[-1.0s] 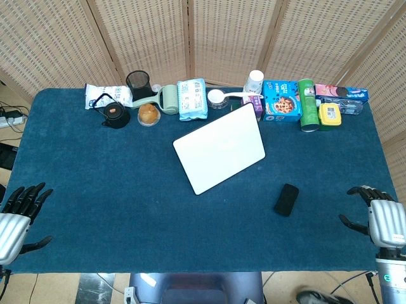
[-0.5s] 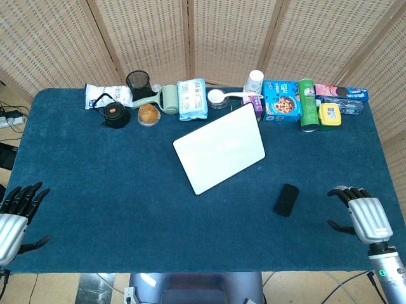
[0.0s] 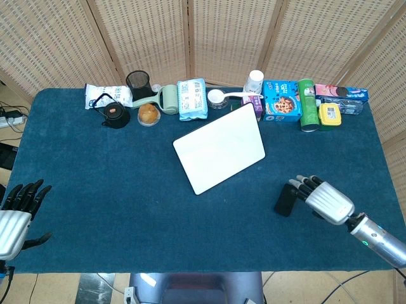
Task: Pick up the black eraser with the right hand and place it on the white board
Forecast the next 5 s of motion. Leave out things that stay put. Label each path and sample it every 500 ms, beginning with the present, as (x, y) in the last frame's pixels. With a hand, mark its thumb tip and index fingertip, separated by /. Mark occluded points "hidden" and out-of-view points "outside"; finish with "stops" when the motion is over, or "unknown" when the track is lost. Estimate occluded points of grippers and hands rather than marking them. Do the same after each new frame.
black eraser: (287, 199) (287, 199) (287, 199) (279, 196) (275, 174) (265, 155) (244, 145) (234, 147) (230, 148) stops
right robot hand: (312, 213)/(291, 191) (283, 210)/(270, 196) (286, 209)/(271, 196) (283, 204)/(267, 190) (276, 184)/(270, 167) (264, 166)/(265, 145) (243, 156)/(247, 135) (231, 157)/(236, 136) (226, 156)/(238, 120) (241, 155)/(254, 117) (264, 156)/(275, 117)

